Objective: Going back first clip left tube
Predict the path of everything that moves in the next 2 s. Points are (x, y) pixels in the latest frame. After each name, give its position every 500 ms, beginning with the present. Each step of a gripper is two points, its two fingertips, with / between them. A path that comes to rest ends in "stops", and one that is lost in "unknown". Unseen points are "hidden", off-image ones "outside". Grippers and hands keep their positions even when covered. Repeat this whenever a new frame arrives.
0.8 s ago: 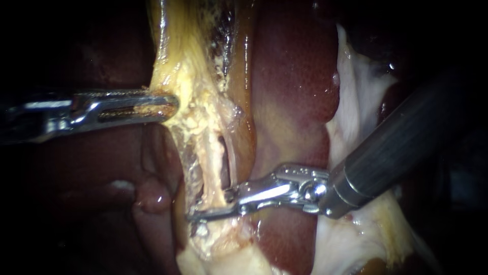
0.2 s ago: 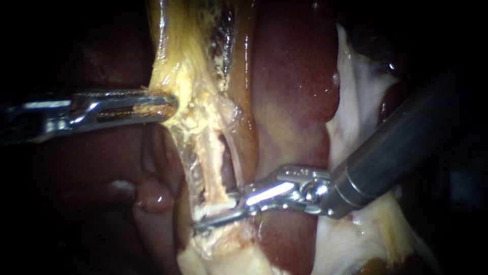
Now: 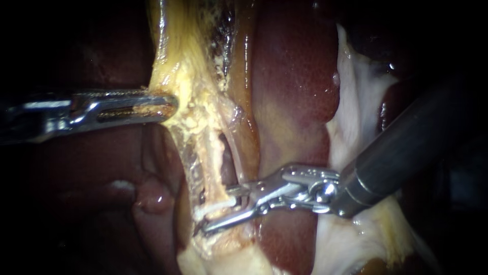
yellow gallbladder: (188, 65) (188, 65) (196, 64) (205, 63) (213, 63)
pale tubular duct: (213, 179) (213, 179) (217, 178) (221, 178) (224, 177)
left gripper: (178, 105)/(174, 99) (178, 105)/(173, 99) (189, 104)/(184, 98) (200, 103)/(195, 97) (211, 102)/(207, 95)
right gripper: (200, 230)/(204, 191) (232, 215)/(225, 173) (250, 204)/(243, 157) (268, 192)/(261, 142) (286, 181)/(278, 127)

